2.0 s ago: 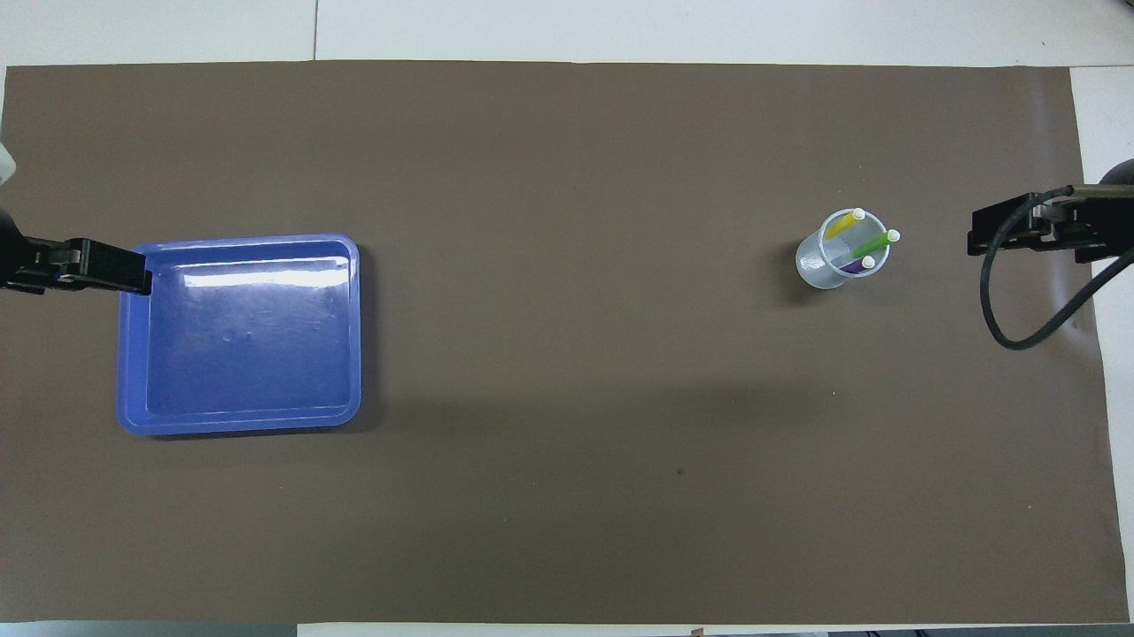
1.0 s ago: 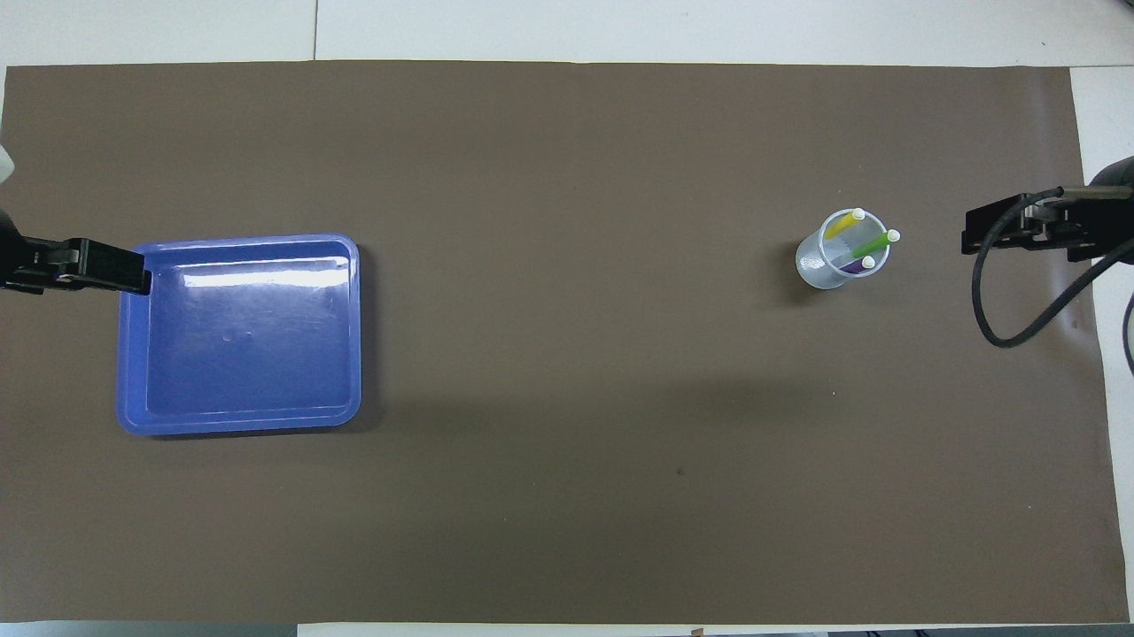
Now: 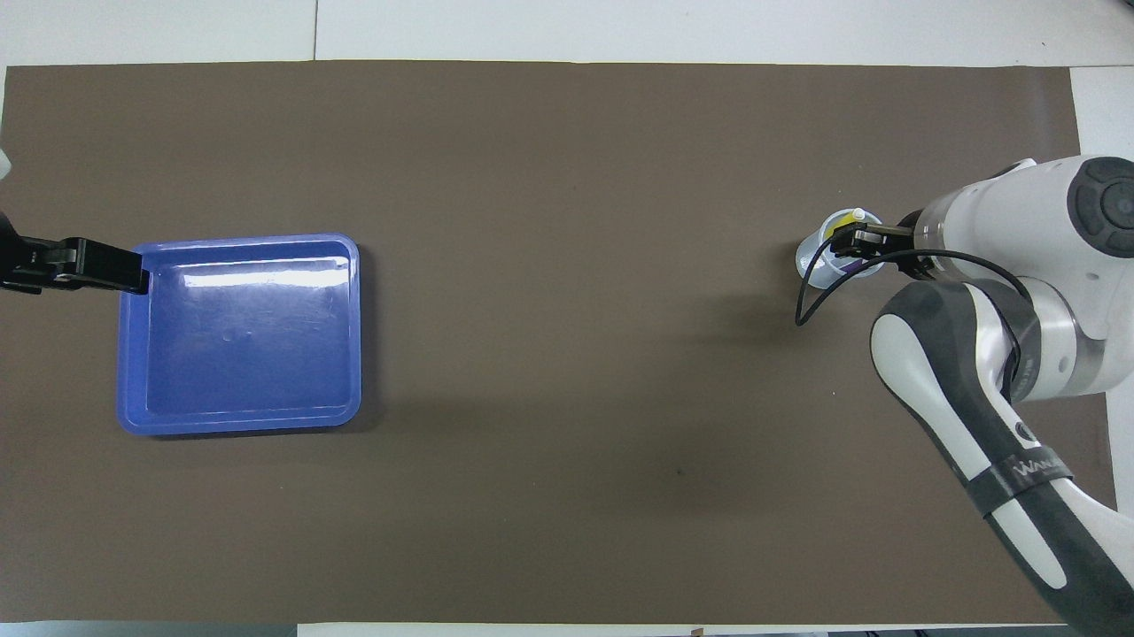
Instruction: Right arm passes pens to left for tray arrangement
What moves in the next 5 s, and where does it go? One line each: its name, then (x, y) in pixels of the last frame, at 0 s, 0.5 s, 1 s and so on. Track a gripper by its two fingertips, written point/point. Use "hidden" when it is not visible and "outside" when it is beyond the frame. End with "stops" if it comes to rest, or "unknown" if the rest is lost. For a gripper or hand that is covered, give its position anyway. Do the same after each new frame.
purple pen: (840, 267) (840, 267) (840, 267) (881, 269) (806, 281) (655, 260) (535, 273) (474, 340) (441, 368) (435, 364) (432, 363)
robot's left gripper: (135, 280)/(33, 281) (132, 280)/(31, 281) (134, 279)/(32, 279) (132, 277)/(31, 278) (126, 276)/(23, 280) (210, 253)/(141, 320) (298, 195)/(289, 303) (386, 201)/(402, 305) (425, 246)/(430, 350) (357, 241)/(363, 347) (399, 289)/(398, 395)
robot's right gripper: (901, 260)/(843, 248) (877, 261)/(850, 255) (875, 252)/(861, 250) (924, 260)/(909, 256) (852, 272)/(840, 265) (689, 254)/(678, 242) (579, 271)/(569, 255) (516, 336)/(505, 320) (485, 363)/(472, 347) (475, 359)/(463, 343) (475, 359)/(463, 343)

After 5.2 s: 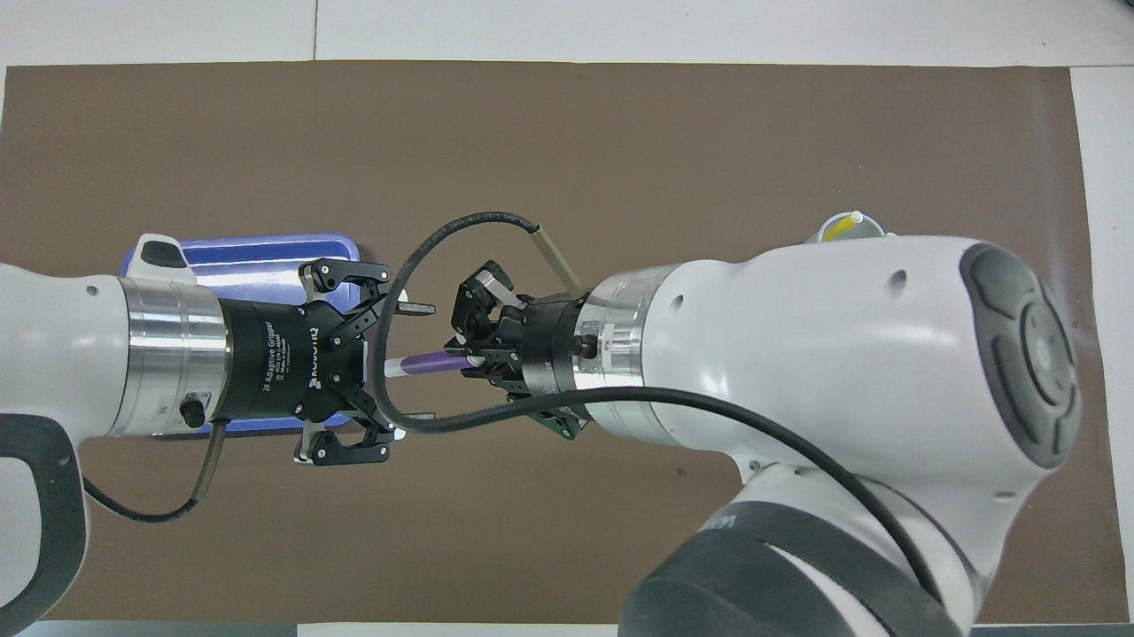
purple pen: (432, 363) (432, 363) (432, 363) (432, 364) (433, 364) (428, 363) (353, 361) (231, 360) (199, 344) (210, 306) (259, 297)
robot's left gripper: (423, 310)/(424, 408) (419, 315)/(421, 405) (426, 328)/(427, 398) (428, 351)/(429, 375) (428, 353)/(428, 372) (423, 353)/(424, 373) (346, 332)/(345, 351) (232, 342)/(224, 355) (188, 315)/(176, 321) (232, 275)/(220, 277) (273, 283)/(262, 283)
robot's right gripper: (475, 359)/(463, 343) (475, 358)/(463, 342) (475, 358)/(463, 342) (474, 362)/(462, 346) (473, 362)/(462, 346) (537, 362)/(485, 300) (704, 310)/(629, 259) (876, 277)/(793, 256) (955, 247)/(870, 249) (914, 197)/(843, 205) (883, 194)/(825, 207)

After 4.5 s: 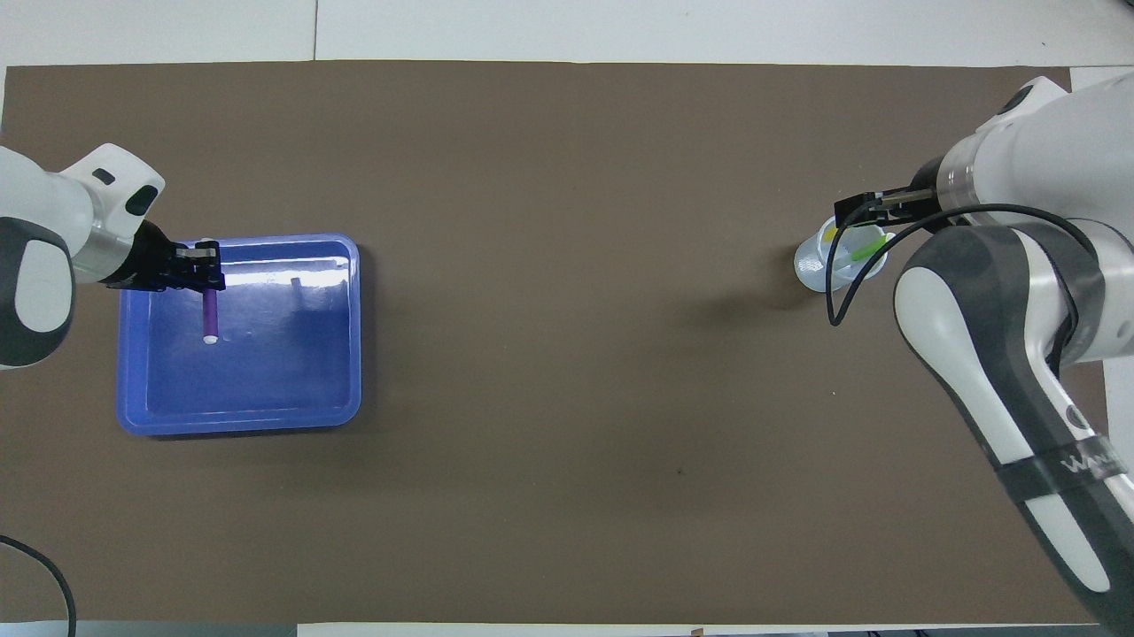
purple pen: (211, 303) (263, 296) (276, 307) (289, 317) (299, 320) stops
yellow pen: (833, 235) (833, 235) (833, 235) (836, 236) (850, 237) (827, 236) (764, 233) (615, 211) (504, 249) (466, 271) (459, 276)
robot's left gripper: (239, 274)/(226, 276) (275, 285)/(264, 285) (284, 298)/(273, 299) (297, 307)/(286, 308) (316, 307)/(270, 310) (302, 291)/(237, 295) (258, 237)/(191, 273) (279, 208)/(238, 302) (369, 185)/(375, 291) (394, 217)/(414, 315) (430, 225)/(452, 319)
robot's right gripper: (911, 194)/(840, 203) (882, 195)/(824, 208) (867, 209)/(828, 219) (858, 211)/(845, 214) (899, 206)/(885, 210) (877, 211)/(862, 211) (732, 205)/(722, 193) (603, 216)/(595, 201) (519, 259)/(510, 243) (508, 267)/(500, 250) (491, 281)/(482, 265)

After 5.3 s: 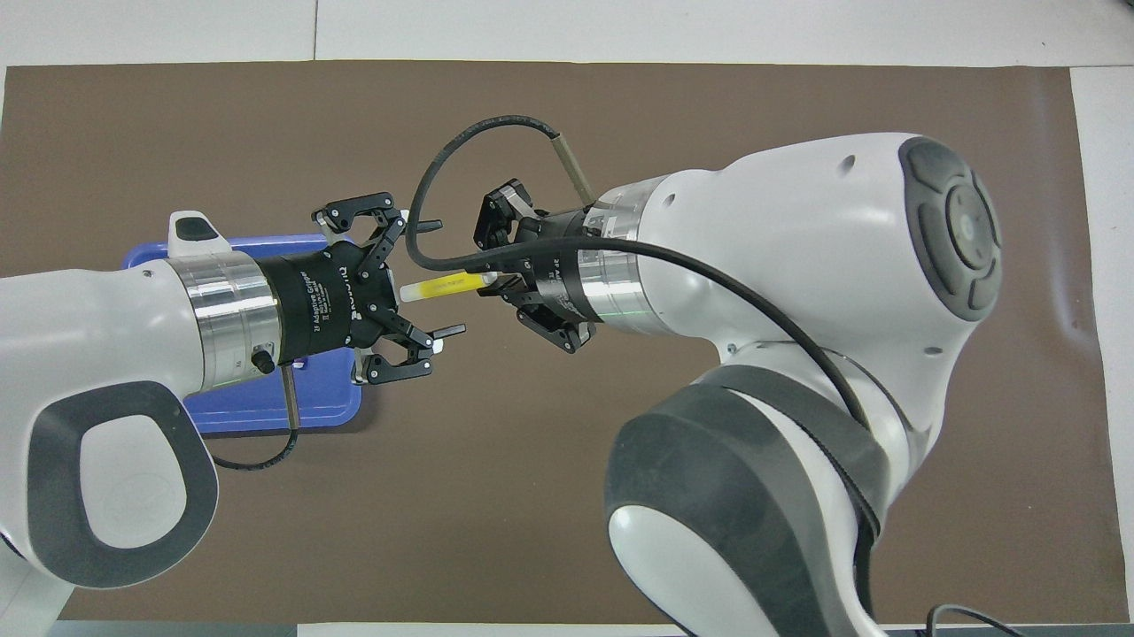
yellow pen: (448, 285) (448, 286) (446, 287) (446, 286) (418, 273) (319, 279) (236, 315) (185, 330) (209, 327) (226, 327) (234, 327)
robot's left gripper: (435, 227)/(457, 321) (440, 247)/(453, 314) (449, 270)/(453, 291) (449, 272)/(452, 289) (429, 261)/(433, 279) (319, 263)/(319, 280) (225, 307)/(218, 318) (194, 320)/(182, 323) (226, 317)/(214, 319) (235, 317)/(213, 319) (247, 313)/(185, 320)
robot's right gripper: (491, 281)/(482, 265) (491, 281)/(481, 265) (489, 282)/(480, 266) (488, 282)/(479, 266) (524, 294)/(485, 230) (663, 277)/(596, 218) (823, 253)/(750, 220) (949, 234)/(870, 227) (930, 226)/(863, 226) (908, 234)/(858, 236) (890, 237)/(877, 238)

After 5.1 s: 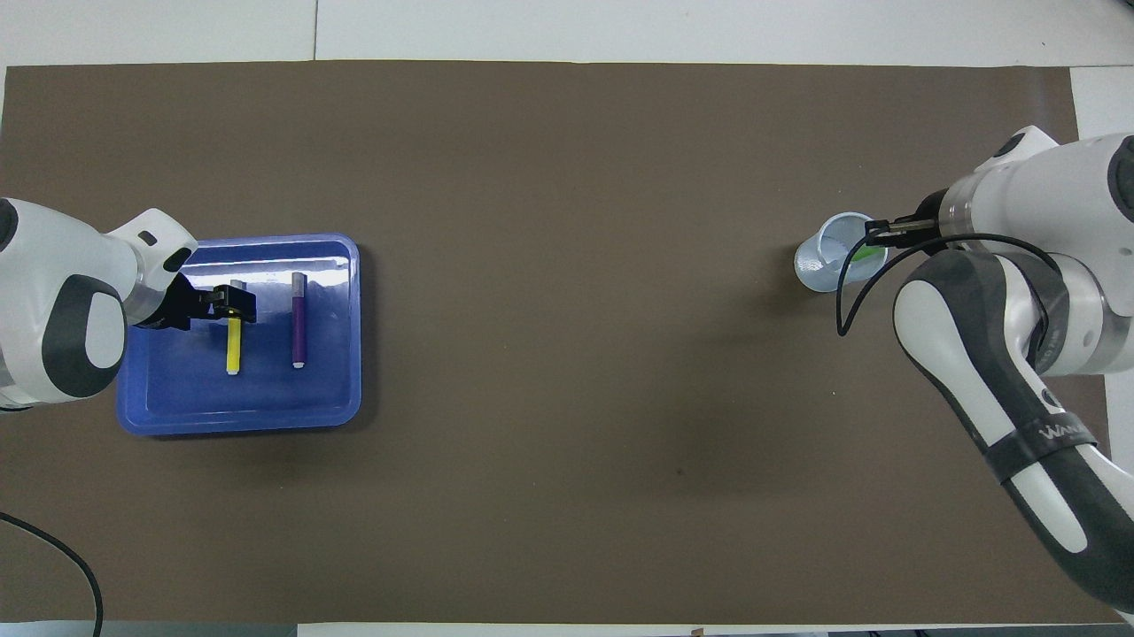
green pen: (859, 255) (890, 245) (749, 234) (591, 231) (494, 259) (428, 301) (426, 300) stops
robot's left gripper: (247, 312)/(185, 320) (232, 295)/(167, 303) (230, 249)/(163, 281) (262, 217)/(216, 294) (313, 187)/(307, 291) (357, 237)/(374, 336) (380, 255)/(403, 350) (405, 256)/(430, 347) (422, 279)/(432, 316) (422, 285)/(426, 303) (413, 280)/(418, 298)
robot's right gripper: (893, 235)/(880, 236) (932, 222)/(916, 222) (783, 220)/(770, 214) (602, 232)/(593, 218) (496, 284)/(489, 267) (464, 304)/(457, 286) (463, 300)/(455, 283) (462, 300)/(455, 282) (461, 300)/(454, 283) (460, 302)/(453, 284) (490, 312)/(464, 261)

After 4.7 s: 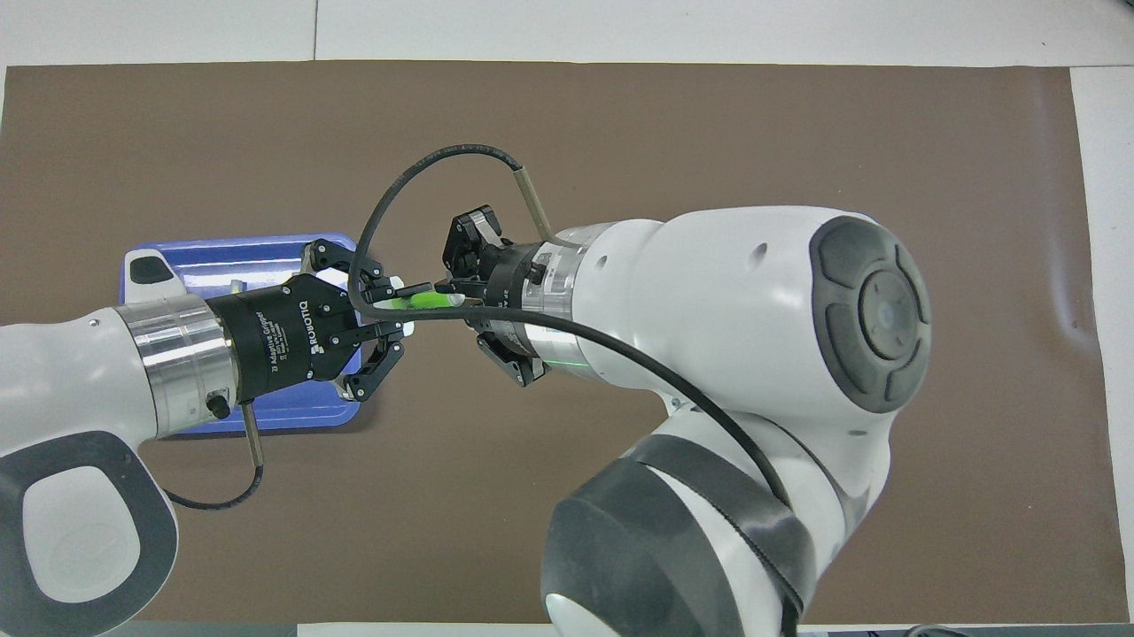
green pen: (423, 303) (411, 299) (306, 308) (207, 339) (174, 343) (184, 339) stops
robot's left gripper: (422, 285)/(426, 303) (389, 272)/(394, 289) (263, 312)/(260, 326) (189, 340)/(179, 346) (179, 334)/(167, 336) (190, 330)/(174, 332) (193, 307)/(130, 311) (168, 256)/(94, 256) (116, 284)/(16, 284) (102, 302)/outside (101, 293)/outside
robot's right gripper: (460, 302)/(453, 284) (553, 310)/(507, 244) (732, 282)/(659, 241) (896, 250)/(817, 227) (1058, 230)/(965, 216) (1119, 241)/(1014, 226) (1100, 256)/(995, 244) (1106, 262)/(999, 250) (1102, 263)/(996, 252) (1113, 271)/(1006, 263) (1093, 272)/(990, 263)

